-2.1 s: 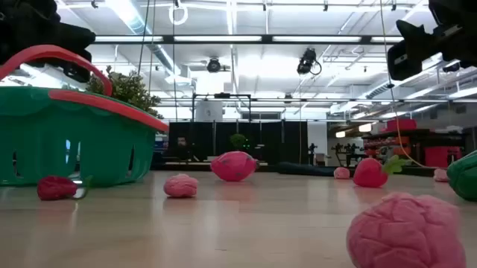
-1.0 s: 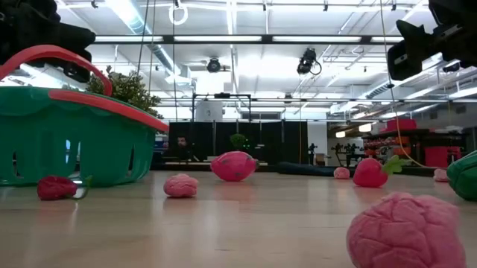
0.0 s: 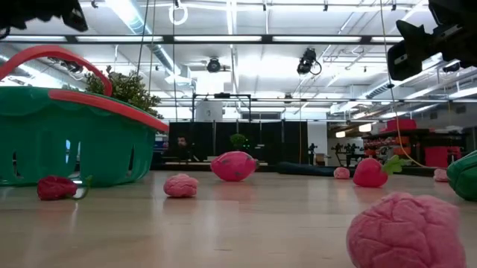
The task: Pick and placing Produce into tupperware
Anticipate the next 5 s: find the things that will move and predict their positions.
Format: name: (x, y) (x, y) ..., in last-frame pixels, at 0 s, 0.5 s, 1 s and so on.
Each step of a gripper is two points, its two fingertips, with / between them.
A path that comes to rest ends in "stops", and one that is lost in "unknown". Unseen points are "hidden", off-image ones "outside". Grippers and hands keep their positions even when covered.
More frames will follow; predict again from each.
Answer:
red plush strawberry: hidden hidden hidden hidden hidden hidden hidden hidden hidden (49, 26) (48, 9)
robot's right gripper: outside/(397, 23) outside/(397, 23) outside/(397, 22) (431, 1)/(397, 20) (431, 2)/(397, 20) (431, 4)/(397, 23) (430, 24)/(398, 47) (430, 24)/(398, 47) (430, 25)/(398, 45) (430, 23)/(397, 44) (428, 22)/(398, 47)

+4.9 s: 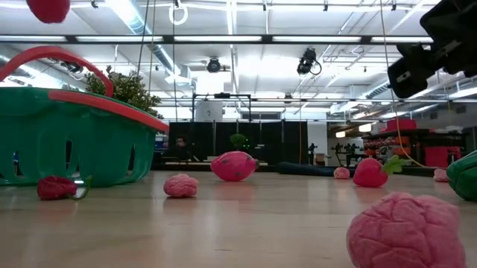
red plush strawberry: (48, 2) (44, 39) (39, 76) (34, 113) (31, 163) stops
robot's left gripper: outside outside (76, 23)/(76, 23) (54, 76)/(54, 75) (58, 82)/(57, 81) outside outside stops
robot's right gripper: (430, 22)/(398, 47) (421, 26)/(393, 50) (421, 26)/(393, 50) (421, 27)/(393, 51) (420, 25)/(392, 50) outside outside/(320, 6) (291, 40)/(287, 62) (337, 101)/(335, 118) (374, 132)/(376, 141) (398, 164)/(399, 167)

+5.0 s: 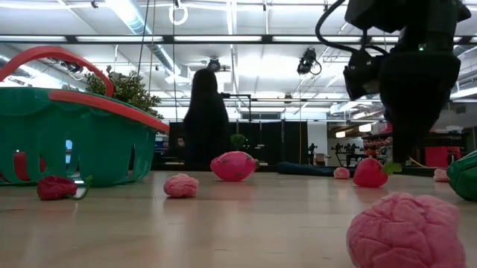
plush radish with green leaves: (376, 172) (373, 172) (340, 139) (237, 22) (164, 58) (106, 88) hidden hidden hidden hidden hidden
robot's left gripper: outside outside outside outside outside outside outside (143, 14)/(144, 13) (153, 42)/(153, 42) (125, 58)/(125, 58) (105, 84)/(105, 84)
robot's right gripper: (398, 164)/(399, 167) (398, 169)/(399, 170) (381, 150)/(381, 150) (241, 7)/(241, 7) (154, 65)/(154, 65) (126, 88)/(127, 89) (117, 80)/(126, 86) (124, 91)/(125, 91) (129, 98)/(130, 98) (135, 106)/(135, 106) (135, 105)/(135, 105)

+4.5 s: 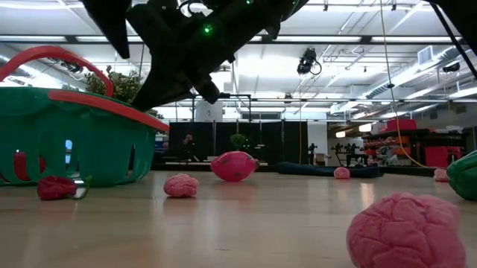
red plush strawberry: (31, 163) (33, 163) (35, 164) (33, 164) (10, 156) (51, 163) (63, 166) stops
green basket with red handles: (71, 130) (67, 131) (63, 131) (60, 131) (60, 125) (62, 133) (61, 136) stops
robot's left gripper: (125, 58)/(125, 58) (105, 84)/(105, 84) (105, 83)/(105, 83) (82, 82)/(82, 82) (41, 50)/(41, 50) outside outside (14, 57)/(11, 58) (41, 64)/(36, 66) (55, 68)/(49, 72) (54, 68)/(49, 71)
robot's right gripper: (135, 106)/(135, 106) (135, 105)/(135, 105) (122, 128)/(122, 128) (130, 115)/(130, 115) (132, 118)/(132, 118) (131, 118)/(131, 118) (139, 16)/(139, 17) (267, 21)/(267, 29) (263, 137)/(253, 128) (234, 149)/(229, 143) (231, 159)/(225, 153)

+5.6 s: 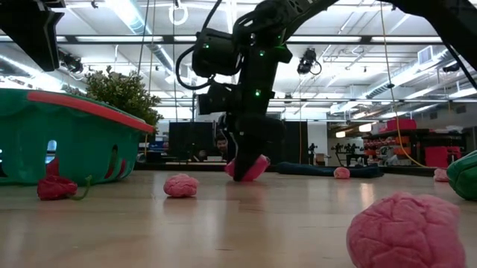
red plush strawberry: (64, 166) (64, 166) (64, 166) (64, 166) (64, 166) (64, 166) (57, 165) (28, 164) (13, 165) stops
pink plush dragon fruit: (247, 166) (256, 167) (256, 166) (223, 132) (180, 119) (137, 107) (96, 116) (55, 154) (39, 159) stops
robot's left gripper: (54, 68)/(50, 71) (54, 68)/(50, 71) (54, 68)/(50, 71) (57, 56)/(55, 57) outside outside outside outside outside (78, 71)/(62, 68) (96, 142)/(65, 148)
robot's right gripper: (237, 181)/(230, 174) (250, 182)/(242, 174) (248, 180)/(241, 174) (205, 139)/(203, 135) (89, 22)/(100, 29) (67, 77)/(83, 82) (72, 94)/(87, 101) (105, 64)/(116, 71) outside outside outside

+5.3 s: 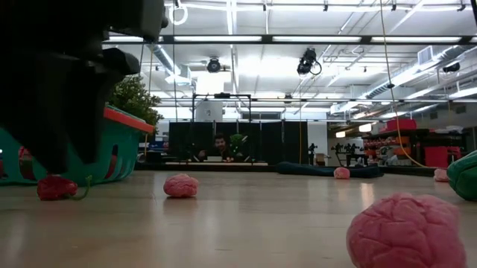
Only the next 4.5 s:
robot's left gripper: (89, 164)/(59, 175) (101, 173)/(73, 184) (99, 181)/(74, 193) (99, 186)/(77, 198) (93, 197)/(76, 208) (64, 158)/(64, 158) (91, 152)/(73, 159) (110, 182)/(80, 201) (109, 184)/(80, 201) (94, 189)/(89, 192)

